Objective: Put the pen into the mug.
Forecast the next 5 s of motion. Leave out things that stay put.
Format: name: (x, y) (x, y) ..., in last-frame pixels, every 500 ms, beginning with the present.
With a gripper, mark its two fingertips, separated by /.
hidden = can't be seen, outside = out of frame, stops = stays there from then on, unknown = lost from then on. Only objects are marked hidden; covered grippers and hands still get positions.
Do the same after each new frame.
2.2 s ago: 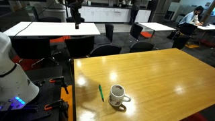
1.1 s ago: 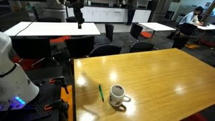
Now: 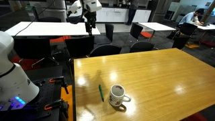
gripper: (92, 36)/(95, 29) (91, 37)/(94, 29) (91, 41)/(97, 35) (93, 47)/(100, 41) (92, 51)/(101, 46) (91, 56)/(101, 52) (89, 62)/(100, 59) (89, 66)/(100, 63) (89, 68)/(101, 65) (88, 74)/(100, 71) (88, 79)/(101, 76)

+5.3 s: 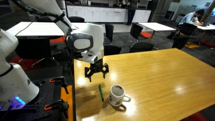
green pen: (101, 93) (101, 93) (101, 93) (101, 93) (101, 93) (101, 93) (101, 93) (103, 93) (104, 92) (105, 91) (105, 90)
gripper: (91, 81)/(104, 78) (91, 85)/(103, 83) (91, 87)/(103, 84) (94, 88)/(105, 85) (97, 88)/(107, 86) (98, 89)/(108, 87) (98, 90)/(107, 89) (101, 90)/(105, 89) (103, 90)/(104, 89) (104, 88)/(105, 88) (104, 87)/(105, 86)

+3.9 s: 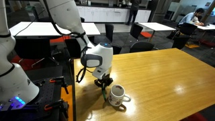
green pen: (104, 92) (105, 91) (105, 90) (106, 89) (106, 87) (107, 87) (108, 89) (110, 89) (112, 89) (116, 89) (119, 88)
gripper: (103, 90)/(104, 89) (103, 89)/(105, 88) (104, 87)/(105, 87) (104, 86)/(106, 85) (104, 84)/(106, 84) (106, 84)/(108, 84) (107, 87)/(109, 86) (108, 88)/(110, 88) (110, 88)/(112, 88) (114, 88)/(116, 88) (118, 89)/(120, 88)

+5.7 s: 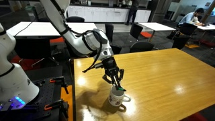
green pen: (120, 89) (121, 89) (121, 90) (122, 90) (121, 89) (120, 91) (117, 95) stops
gripper: (118, 90)/(120, 89) (118, 91)/(120, 90) (119, 91)/(121, 90) (120, 91)/(122, 90) (119, 90)/(121, 90) (118, 90)/(123, 88) (114, 89)/(126, 85) (113, 89)/(125, 85) (111, 84)/(125, 80) (107, 77)/(121, 74) (105, 69)/(118, 66)

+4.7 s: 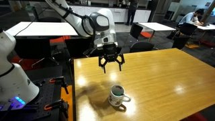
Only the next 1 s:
gripper: (106, 73)/(120, 71) (102, 66)/(114, 63) (96, 61)/(106, 57)

